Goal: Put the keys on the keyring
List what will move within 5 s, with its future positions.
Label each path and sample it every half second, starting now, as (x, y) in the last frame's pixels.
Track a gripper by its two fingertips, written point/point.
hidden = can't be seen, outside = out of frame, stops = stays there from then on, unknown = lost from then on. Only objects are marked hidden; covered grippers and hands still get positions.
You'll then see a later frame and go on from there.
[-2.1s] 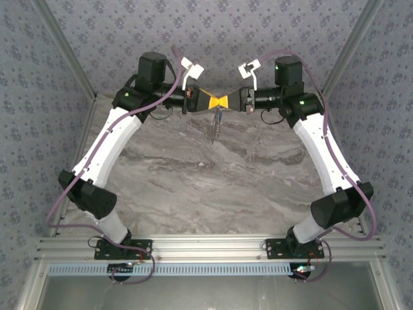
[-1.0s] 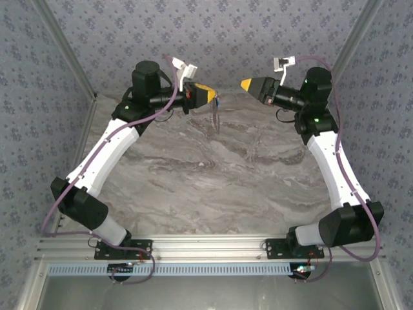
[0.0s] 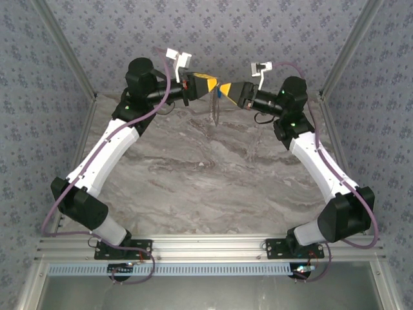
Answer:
metal keyring with loop holder: (216, 106) (216, 106) (216, 106) (216, 106) (214, 106) (211, 105) (210, 105) (214, 106) (217, 109) (217, 116) (217, 123)
key with blue tag: (219, 93) (218, 93) (216, 94) (216, 94) (216, 95) (217, 96) (217, 97) (217, 99) (219, 103) (217, 109) (216, 115)
robot's left gripper: (215, 81)/(215, 81) (215, 82)/(215, 82) (213, 82)/(213, 82) (213, 81)/(213, 81) (213, 82)/(213, 82) (213, 82)/(213, 82) (213, 82)/(213, 82) (213, 83)/(214, 83) (207, 80)/(210, 83) (202, 78)/(206, 83) (207, 88)/(209, 92)
robot's right gripper: (221, 88)/(222, 90) (219, 86)/(219, 86) (213, 92)/(213, 92) (235, 88)/(237, 90) (221, 71)/(221, 73) (215, 78)/(215, 79) (216, 81)/(216, 81) (217, 83)/(217, 83) (227, 84)/(227, 84) (230, 88)/(230, 88) (218, 101)/(218, 101)

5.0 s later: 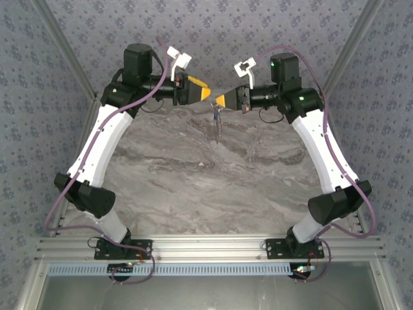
metal keyring with loop holder: (217, 123) (211, 119) (208, 118) (210, 118) (212, 115) (214, 111) (215, 108) (215, 108) (209, 108) (198, 108) (199, 106)
key with blue tag: (216, 115) (217, 111) (215, 108) (214, 108) (216, 105) (219, 100) (219, 97) (218, 97) (215, 98) (211, 101) (208, 102)
robot's left gripper: (207, 88)/(209, 92) (208, 91)/(210, 94) (211, 94)/(213, 96) (213, 95)/(213, 95) (213, 94)/(213, 94) (213, 87)/(213, 87) stops
robot's right gripper: (218, 101)/(218, 101) (217, 98)/(217, 98) (215, 94)/(215, 94) (215, 94)/(215, 94) (218, 87)/(220, 86) (233, 79)/(234, 81) (221, 84)/(221, 86) (219, 90)/(219, 92) (218, 91)/(218, 91) (216, 94)/(216, 94) (209, 97)/(209, 97)

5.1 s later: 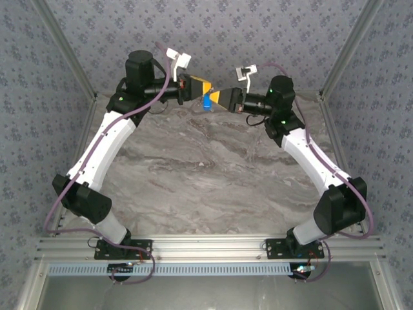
metal keyring with loop holder: (200, 106) (207, 108) (212, 110) (206, 108) (204, 107) (205, 107) (206, 108) (209, 109) (210, 110) (214, 114) (212, 119)
key with blue tag: (207, 101) (212, 98) (212, 98) (212, 99) (211, 99) (209, 98) (208, 98) (210, 100) (211, 102) (217, 106) (215, 110)
robot's left gripper: (210, 85)/(210, 85) (210, 82)/(210, 82) (210, 83)/(210, 83) (209, 84)/(209, 84) (208, 85)/(208, 85) (208, 85)/(208, 85) (207, 83)/(207, 83) (207, 83)/(207, 83) (205, 85)/(208, 87) (202, 80)/(205, 84) (205, 89)/(208, 92)
robot's right gripper: (211, 96)/(211, 97) (232, 83)/(232, 85) (215, 84)/(215, 85) (211, 85)/(212, 87) (211, 85)/(212, 86) (211, 85)/(212, 86) (210, 84)/(210, 84) (210, 83)/(210, 84) (214, 87)/(214, 87) (218, 93)/(219, 93) (218, 98)/(218, 98)

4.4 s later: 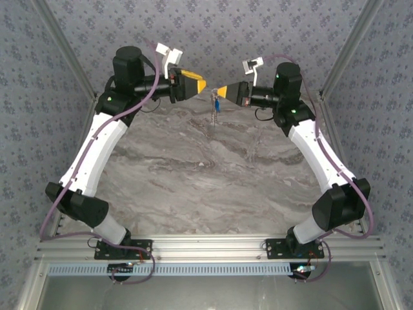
metal keyring with loop holder: (214, 113) (213, 118) (211, 122) (210, 123) (210, 123) (210, 123) (211, 120) (214, 115) (213, 112) stops
key with blue tag: (217, 105) (216, 109) (214, 113) (212, 115) (212, 115) (213, 115) (214, 112) (217, 106) (218, 100) (219, 97) (218, 97)
robot's left gripper: (202, 80)/(205, 83) (205, 87)/(207, 91) (207, 92)/(209, 95) (208, 95)/(209, 97) (208, 97)/(209, 100) (210, 100)/(210, 101) (212, 98)/(212, 98) (212, 88)/(212, 88) (214, 83)/(214, 83) stops
robot's right gripper: (218, 92)/(218, 92) (218, 97)/(218, 97) (215, 100)/(215, 100) (213, 102)/(213, 102) (213, 102)/(213, 102) (212, 101)/(212, 101) (217, 95)/(218, 95) (229, 92)/(231, 93) (218, 87)/(219, 89) (223, 83)/(222, 85) (221, 84)/(221, 85)

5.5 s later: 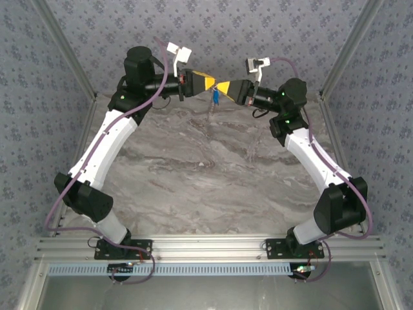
metal keyring with loop holder: (212, 106) (214, 105) (209, 104) (207, 104) (210, 107) (208, 108) (205, 109) (206, 109) (203, 104) (205, 103) (206, 103)
robot's left gripper: (213, 81)/(213, 81) (213, 78)/(213, 78) (212, 78)/(212, 78) (209, 78)/(209, 78) (208, 83)/(208, 83) (205, 84)/(205, 84) (204, 86)/(204, 86) (203, 83)/(203, 83) (203, 78)/(203, 78) (203, 77)/(203, 77) (204, 75)/(204, 75)
robot's right gripper: (218, 86)/(218, 86) (218, 88)/(218, 88) (214, 88)/(214, 88) (213, 86)/(213, 86) (217, 89)/(217, 89) (214, 86)/(214, 87) (211, 87)/(211, 87) (208, 95)/(208, 95) (212, 93)/(211, 96) (225, 91)/(228, 93) (216, 90)/(221, 90)

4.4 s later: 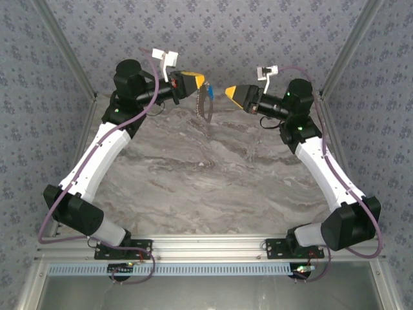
metal keyring with loop holder: (205, 103) (206, 103) (207, 103) (207, 103) (204, 103) (195, 102) (202, 105) (205, 102) stops
robot's right gripper: (227, 91)/(229, 94) (219, 91)/(224, 90) (209, 90)/(213, 88) (209, 91)/(210, 90) (209, 93)/(209, 93) (202, 95)/(202, 95) (211, 94)/(214, 95) (224, 72)/(226, 74) (209, 72)/(210, 73) (207, 74)/(207, 74) (206, 73)/(206, 73)

